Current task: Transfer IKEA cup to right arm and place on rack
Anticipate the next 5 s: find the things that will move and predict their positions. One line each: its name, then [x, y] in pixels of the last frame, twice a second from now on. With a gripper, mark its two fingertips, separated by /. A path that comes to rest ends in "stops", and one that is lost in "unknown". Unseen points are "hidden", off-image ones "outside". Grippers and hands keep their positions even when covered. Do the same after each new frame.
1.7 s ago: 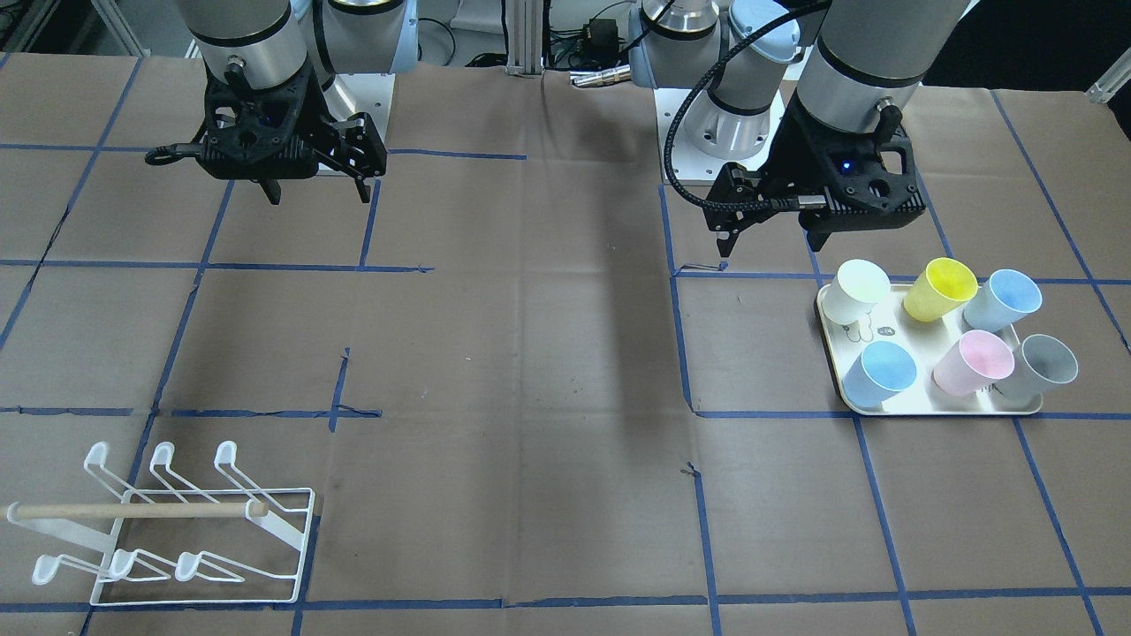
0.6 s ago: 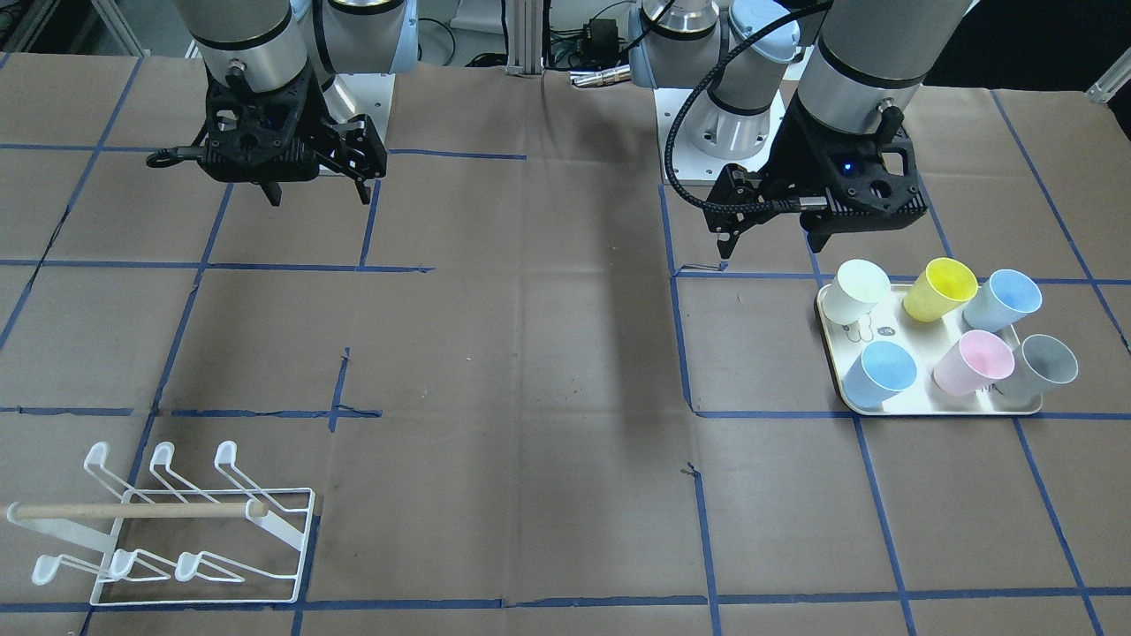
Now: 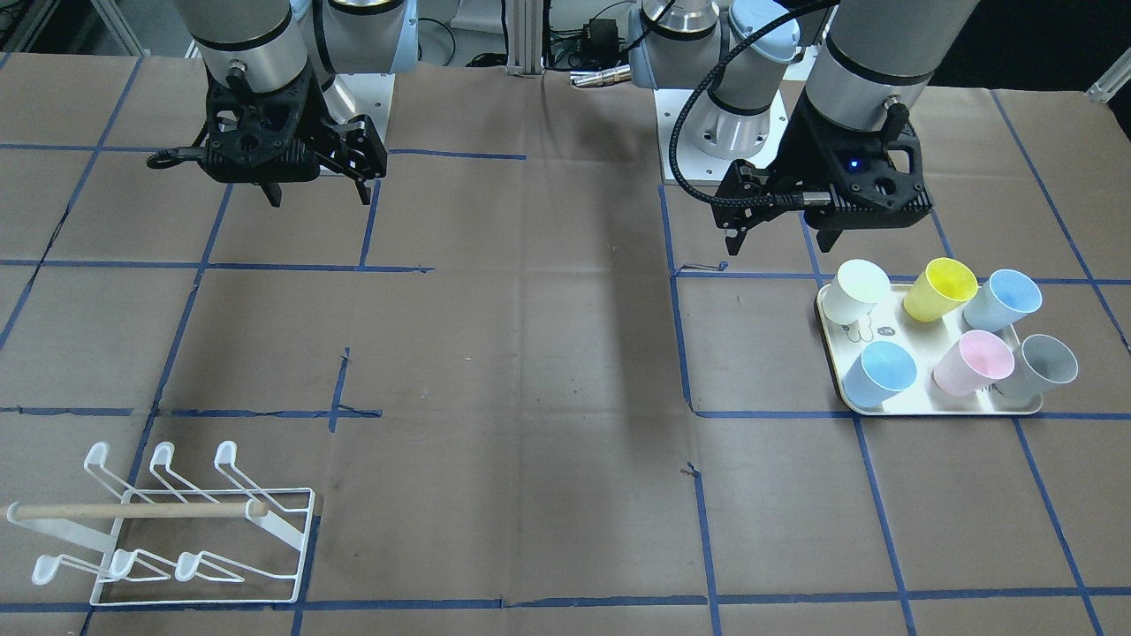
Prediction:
light blue cup: [878, 373] [878, 373] [878, 373] [878, 373] [878, 373] [878, 373] [878, 373] [878, 373] [883, 371] [900, 364] [916, 357]
robot's left gripper: [816, 246]/[733, 250] [900, 262]/[817, 263] [990, 261]/[915, 261] [990, 279]/[919, 280] [950, 335]/[882, 334] [905, 351]/[843, 351] [885, 352]/[825, 351] [885, 353]/[826, 354] [886, 358]/[833, 359] [866, 362]/[856, 362] [886, 353]/[884, 353]

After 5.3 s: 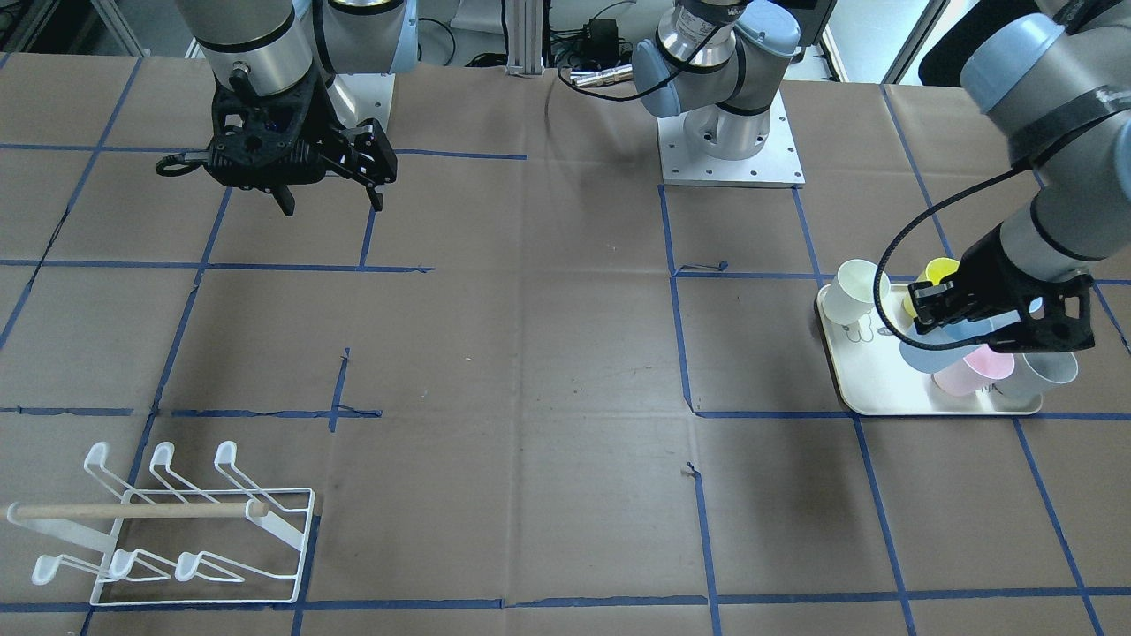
light blue cup: [940, 345] [959, 331] [881, 372] [788, 422] [712, 437] [649, 425] [620, 420] [600, 413] [585, 408] stops
robot's left gripper: [915, 331]/[913, 331] [949, 303]/[947, 303] [894, 345]/[892, 345] [790, 395]/[788, 394] [684, 408]/[682, 406] [620, 381]/[619, 380] [596, 383]/[594, 381] [571, 376]/[569, 374] stops
robot's right gripper: [375, 207]/[295, 210] [428, 248]/[353, 262] [483, 269]/[432, 297] [500, 284]/[485, 309] [501, 333]/[490, 344] [491, 381]/[495, 371] [488, 424]/[498, 406] [500, 430]/[507, 412] [540, 437]/[540, 418] [553, 436]/[551, 419] [562, 437]/[558, 421]

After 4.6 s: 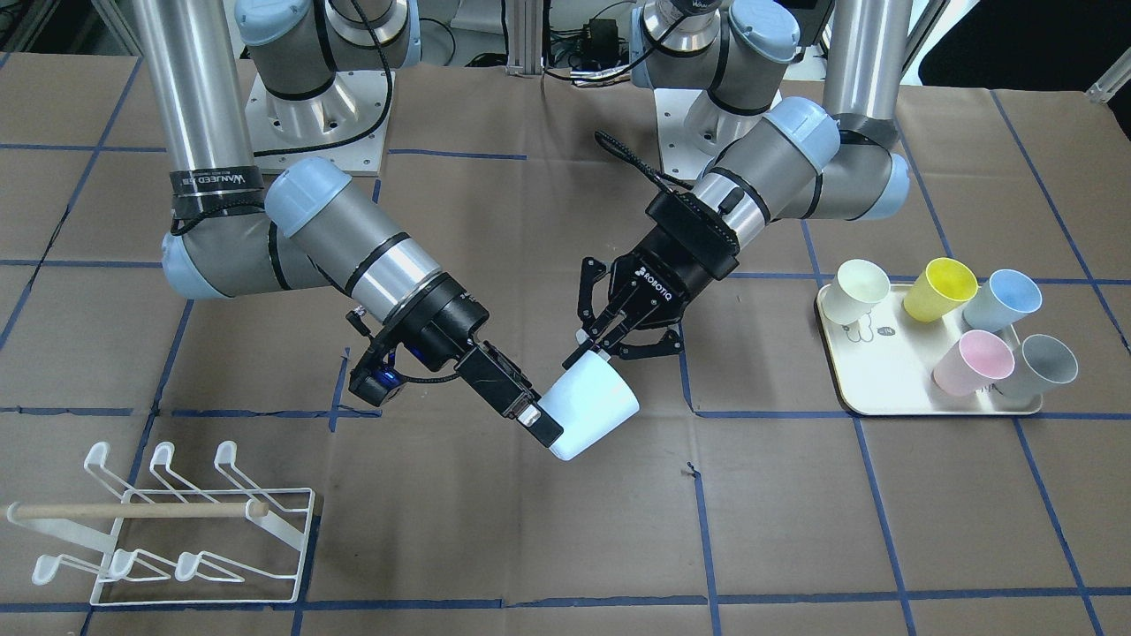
light blue cup: [585, 408] [585, 408] [585, 408] [585, 408] [586, 407] [574, 413] [556, 423] [538, 433] [431, 481] [309, 535] [253, 548]
robot's left gripper: [568, 374]/[566, 372] [568, 374]/[566, 372] [568, 374]/[566, 372] [567, 373]/[565, 372] [575, 377]/[572, 374] [604, 396]/[560, 357] [638, 391]/[566, 331] [722, 387]/[643, 333] [809, 390]/[727, 351] [837, 394]/[756, 377] [823, 326]/[740, 331]
robot's right gripper: [554, 437]/[551, 420] [565, 438]/[561, 421] [580, 436]/[573, 419] [582, 437]/[574, 421] [588, 435]/[581, 423] [588, 434]/[582, 422] [588, 433]/[582, 421] [549, 458]/[546, 448] [473, 493]/[445, 510] [350, 543]/[287, 568] [214, 566]/[132, 590]

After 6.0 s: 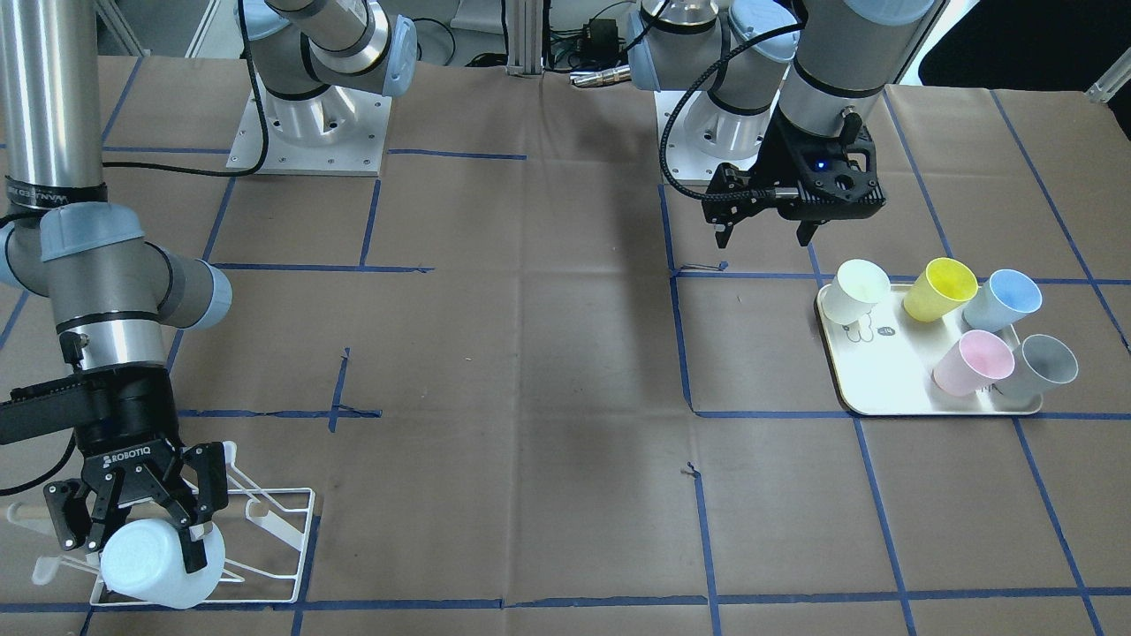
light blue cup: [163, 562] [166, 565] [174, 568] [194, 573] [214, 578] stops
white cup: [855, 291] [855, 291] [855, 291] [855, 291] [855, 291] [855, 291] [855, 291] [886, 293] [928, 295] [971, 297] [937, 346]
robot's left gripper: [797, 246]/[722, 248] [859, 226]/[792, 229] [908, 222]/[844, 222] [900, 243]/[839, 242] [875, 276]/[818, 276] [857, 284]/[803, 283] [860, 286]/[810, 286] [839, 290]/[826, 290] [856, 291]/[854, 291] [931, 284]/[929, 284] [951, 308]/[949, 308]
robot's right gripper: [192, 571]/[122, 590] [193, 578]/[124, 597] [199, 578]/[132, 596] [206, 572]/[124, 593] [212, 568]/[122, 591] [195, 561]/[96, 588] [261, 498]/[161, 547] [407, 417]/[331, 480] [441, 404]/[412, 448] [460, 429]/[464, 449] [466, 437]/[475, 452]

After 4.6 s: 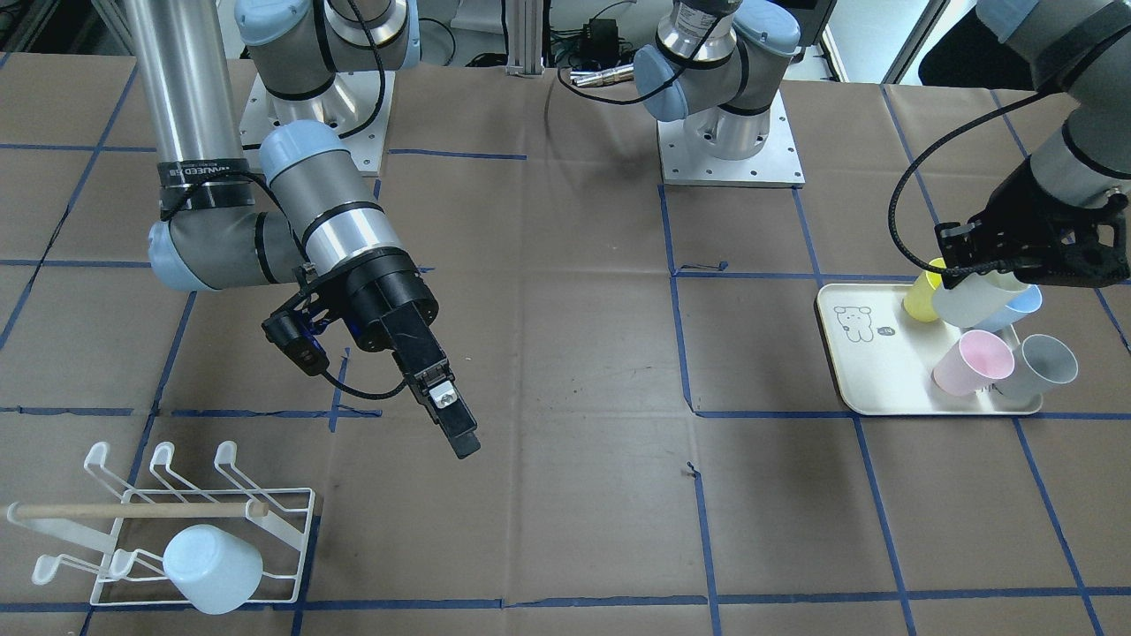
white cup: [977, 297] [931, 354] [884, 411] [827, 433] [757, 408] [687, 383] [655, 382] [630, 385] [611, 387] stops
robot's left gripper: [942, 283]/[940, 283] [944, 319]/[942, 319] [882, 398]/[879, 396] [779, 415]/[776, 413] [694, 373]/[691, 371] [658, 355]/[657, 353] [628, 368]/[627, 366] [599, 365]/[597, 362] stops
robot's right gripper: [461, 432]/[467, 450] [467, 437]/[476, 451] [472, 441]/[479, 452] [476, 452]/[482, 455] [477, 459]/[481, 458] [485, 456]/[487, 449] [511, 435]/[508, 426] [514, 433]/[510, 423] [509, 432]/[506, 415] [513, 415]/[517, 396] [534, 406]/[537, 388]

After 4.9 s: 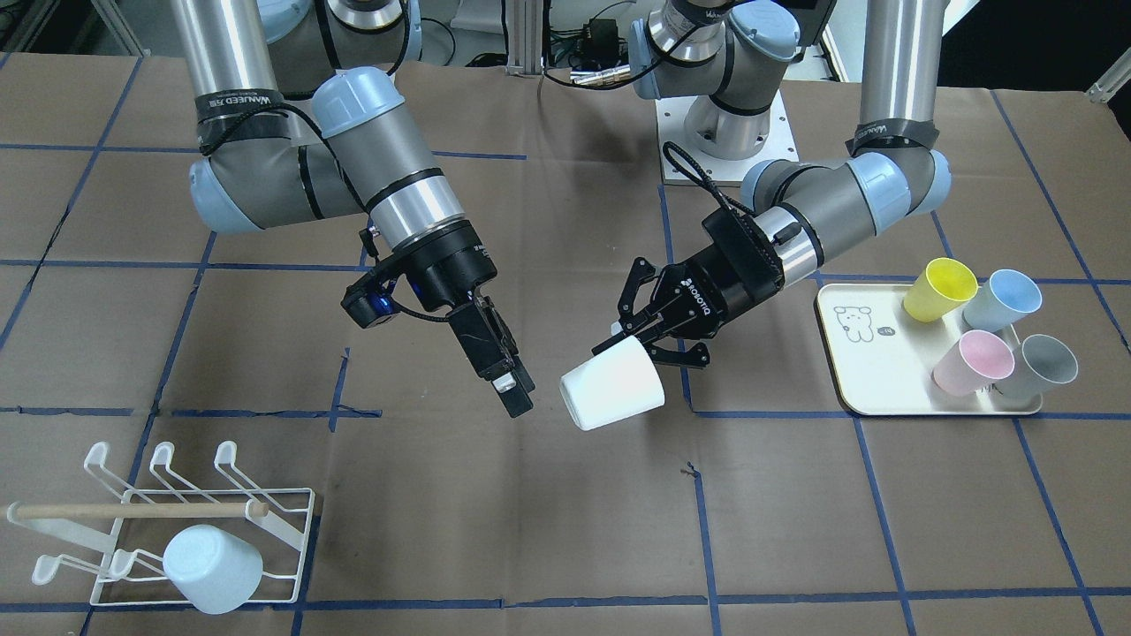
robot's right gripper: [528, 408]/[531, 390] [549, 398]/[548, 381] [562, 396]/[559, 378] [572, 398]/[569, 380] [586, 404]/[581, 385] [591, 411]/[585, 392] [593, 416]/[587, 395] [599, 414]/[591, 394] [605, 411]/[596, 392] stops

